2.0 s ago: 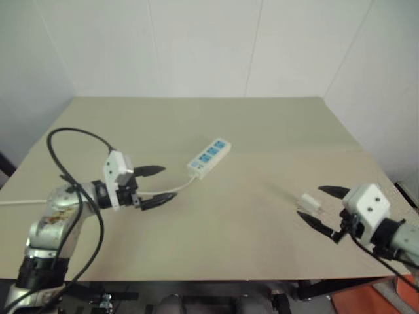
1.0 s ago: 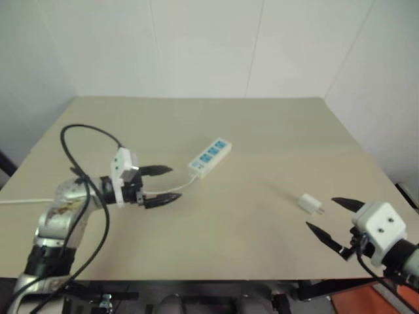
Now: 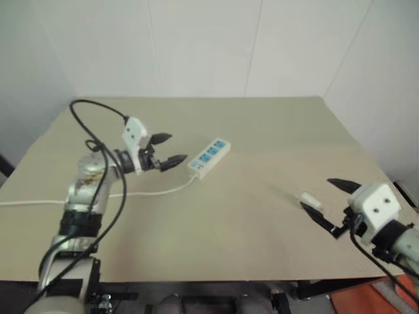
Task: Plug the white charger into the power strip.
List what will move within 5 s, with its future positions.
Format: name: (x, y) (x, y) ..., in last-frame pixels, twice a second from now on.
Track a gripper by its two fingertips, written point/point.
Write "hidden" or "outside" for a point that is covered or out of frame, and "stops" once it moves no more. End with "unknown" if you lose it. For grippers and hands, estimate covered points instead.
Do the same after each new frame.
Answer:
white power strip with blue sockets: (210, 158) (211, 158) (211, 158) (212, 158) (223, 169) (232, 190) (233, 208) (235, 211) (237, 212) (239, 214) (240, 217)
left gripper: (172, 135)/(188, 156) (181, 143)/(197, 159) (189, 152)/(206, 165) (198, 161)/(215, 171) (205, 168)/(219, 182) (210, 181)/(218, 202) (211, 195)/(216, 219) (212, 199)/(218, 223) (214, 200)/(220, 224) (216, 202)/(222, 227) (218, 203)/(223, 229)
right gripper: (327, 180)/(300, 201) (314, 173)/(289, 196) (302, 170)/(279, 193) (290, 166)/(269, 190) (291, 167)/(270, 191) (294, 170)/(273, 193) (308, 162)/(286, 184) (320, 160)/(300, 179) (317, 174)/(300, 190) (313, 186)/(298, 201) (308, 198)/(295, 212)

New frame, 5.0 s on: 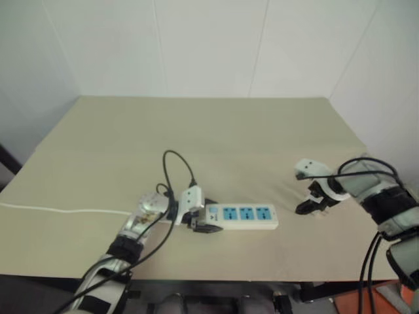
white charger: (314, 206) (312, 200) (286, 181) (242, 179) (232, 189) (222, 200) (223, 199) (223, 196) (220, 199) (217, 201) (217, 201)
left gripper: (218, 203)/(223, 229) (217, 203)/(222, 229) (216, 203)/(220, 228) (216, 204)/(220, 229) (214, 204)/(218, 229) (211, 204)/(215, 229) stops
right gripper: (308, 198)/(295, 212) (305, 192)/(294, 204) (279, 172)/(271, 181) (237, 171)/(231, 179) (227, 181)/(222, 189) (217, 191)/(213, 200) (217, 190)/(213, 199) (217, 187)/(213, 197) (215, 189)/(210, 199) (212, 192)/(208, 201) (212, 192)/(208, 202)

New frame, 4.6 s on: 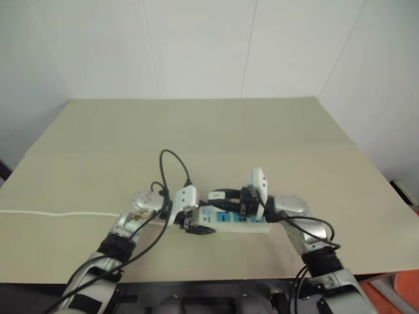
white power strip with blue sockets: (234, 218) (234, 218) (228, 218) (227, 216) (228, 217) (228, 218) (228, 218) (226, 220) (224, 221) stops
white charger: (217, 201) (217, 201) (212, 201) (210, 200) (212, 200) (215, 204) (216, 205) (215, 206) (213, 209) stops
left gripper: (211, 205)/(216, 231) (211, 205)/(215, 231) (206, 204)/(210, 230) (205, 203)/(209, 228) (206, 203)/(209, 228) (206, 204)/(210, 230) (206, 205)/(211, 230) (204, 206)/(209, 232) (201, 208)/(206, 234) stops
right gripper: (212, 192)/(208, 201) (212, 192)/(208, 202) (208, 192)/(203, 201) (206, 190)/(201, 200) (208, 190)/(203, 200) (210, 195)/(206, 205) (211, 196)/(207, 206) (210, 197)/(206, 208) (208, 199)/(204, 211) (209, 199)/(206, 213) (221, 193)/(219, 218)

